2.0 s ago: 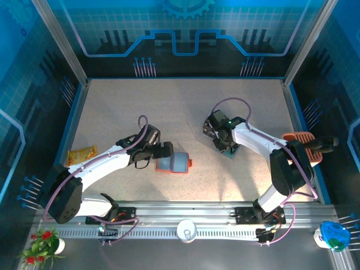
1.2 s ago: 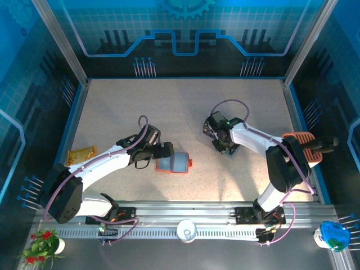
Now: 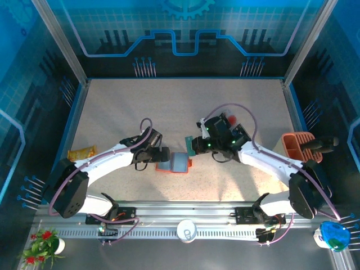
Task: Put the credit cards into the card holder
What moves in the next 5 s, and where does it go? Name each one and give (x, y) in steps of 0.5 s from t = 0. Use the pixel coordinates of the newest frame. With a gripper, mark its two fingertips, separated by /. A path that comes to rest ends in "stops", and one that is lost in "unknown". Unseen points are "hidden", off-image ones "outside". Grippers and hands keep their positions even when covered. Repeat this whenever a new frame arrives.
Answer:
green credit card: (190, 146) (179, 152) (176, 152) (176, 154) (174, 156) (172, 159) (171, 160) (170, 161) (168, 162) (166, 162) (164, 162)
robot's left gripper: (146, 157)/(165, 156) (140, 162)/(160, 162) (139, 164)/(158, 163) (139, 164)/(158, 163) (139, 164)/(158, 163) (139, 164)/(158, 163) (139, 164)/(158, 163) (139, 164)/(158, 163) (138, 164)/(158, 163) (136, 160)/(156, 156) (133, 167)/(152, 162)
robot's right gripper: (193, 145)/(193, 145) (183, 151)/(183, 151) (180, 152)/(180, 152) (180, 154)/(180, 154) (178, 155)/(178, 155) (177, 159)/(177, 159) (176, 161)/(176, 161) (175, 161)/(175, 162) (170, 161)/(173, 162) (171, 156)/(172, 156) (171, 161)/(171, 160)

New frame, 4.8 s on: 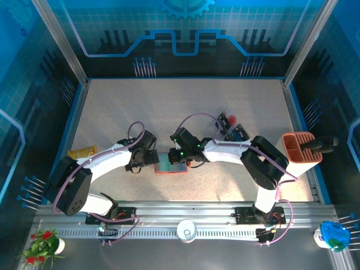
robot's left gripper: (133, 165)/(153, 160) (133, 167)/(152, 162) (133, 164)/(153, 159) (133, 163)/(152, 158) (133, 163)/(152, 157) (144, 159)/(163, 155) (149, 161)/(169, 158) (150, 163)/(170, 160) (152, 163)/(171, 161) (150, 163)/(168, 161) (150, 165)/(166, 163)
robot's right gripper: (170, 159)/(171, 159) (166, 161)/(166, 161) (166, 158)/(166, 158) (168, 163)/(168, 163) (167, 159)/(167, 159) (175, 152)/(176, 152) (177, 154)/(178, 154) (181, 156)/(181, 156) (178, 157)/(179, 157) (177, 157)/(178, 157) (175, 155)/(179, 155)

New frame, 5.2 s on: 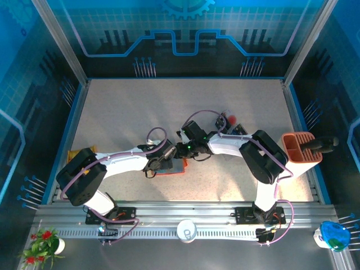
robot's left gripper: (150, 165)/(166, 163) (148, 165)/(166, 162) (140, 159)/(160, 154) (129, 162)/(148, 155) (129, 163)/(148, 156) (130, 164)/(149, 157) (133, 165)/(152, 158) (137, 165)/(156, 158) (141, 164)/(160, 158) stops
robot's right gripper: (174, 156)/(178, 155) (173, 157)/(176, 157) (164, 158)/(170, 158) (153, 161)/(160, 161) (151, 162)/(158, 162) (168, 135)/(174, 136) (208, 133)/(216, 132) (229, 132)/(234, 131) (231, 138)/(235, 137) (231, 138)/(232, 138) (230, 139)/(231, 138)

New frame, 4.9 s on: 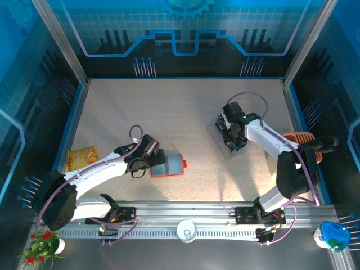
black credit card: (230, 143) (229, 142) (227, 137) (191, 147) (173, 156) (170, 158) (170, 160) (169, 161) (168, 163) (168, 165) (164, 166)
robot's left gripper: (142, 164)/(161, 158) (142, 163)/(161, 157) (142, 163)/(161, 157) (141, 165)/(160, 160) (137, 169)/(157, 165) (135, 173)/(155, 169) stops
robot's right gripper: (231, 138)/(231, 138) (230, 139)/(230, 139) (229, 133)/(229, 133) (192, 143)/(193, 143) (176, 154)/(177, 154) (175, 156)/(175, 156) (174, 157)/(175, 158) (174, 159)/(174, 159) (172, 160)/(172, 160) (173, 163)/(174, 163) (170, 164)/(170, 164)

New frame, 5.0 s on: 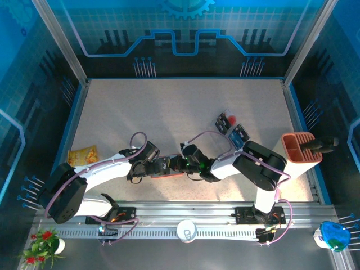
black credit card: (164, 166) (161, 167) (160, 167) (158, 167) (157, 167) stops
robot's left gripper: (135, 173)/(155, 169) (133, 171)/(153, 166) (127, 174)/(146, 167) (127, 175)/(146, 168) (127, 174)/(146, 166) (126, 172)/(145, 164) (126, 173)/(145, 165) (134, 163)/(153, 156) (144, 167)/(164, 162) stops
robot's right gripper: (170, 164)/(170, 164) (164, 164)/(169, 164) (164, 161)/(165, 161) (163, 164)/(164, 164) (162, 164)/(162, 164) (162, 164)/(162, 163) (162, 164)/(162, 164) (176, 152)/(177, 151) (176, 155)/(176, 155) (172, 157)/(172, 157) (171, 158)/(172, 157)

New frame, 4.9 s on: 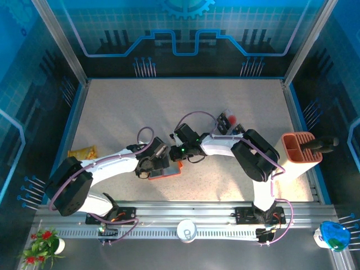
orange card holder: (164, 167) (162, 168) (161, 168) (159, 169) (156, 170) (156, 170) (156, 170) (156, 170) (156, 170) (161, 169) (171, 167)
black credit card: (155, 168) (154, 169) (153, 169) (150, 171) (148, 172) (147, 172) (147, 172) (147, 172) (148, 172) (152, 171) (162, 168)
robot's left gripper: (144, 168)/(163, 163) (142, 170)/(161, 166) (141, 170)/(160, 166) (140, 171)/(160, 166) (134, 165)/(153, 158) (126, 161)/(144, 152) (123, 161)/(142, 151) (123, 161)/(142, 151) (126, 161)/(144, 152) (128, 161)/(147, 152) (131, 162)/(149, 153)
robot's right gripper: (171, 158)/(172, 158) (169, 154)/(173, 154) (168, 159)/(171, 158) (165, 160)/(167, 160) (158, 161)/(161, 161) (147, 168)/(153, 167) (143, 170)/(149, 170) (151, 163)/(157, 162) (168, 161)/(176, 158) (178, 162)/(178, 162) (192, 161)/(198, 160)

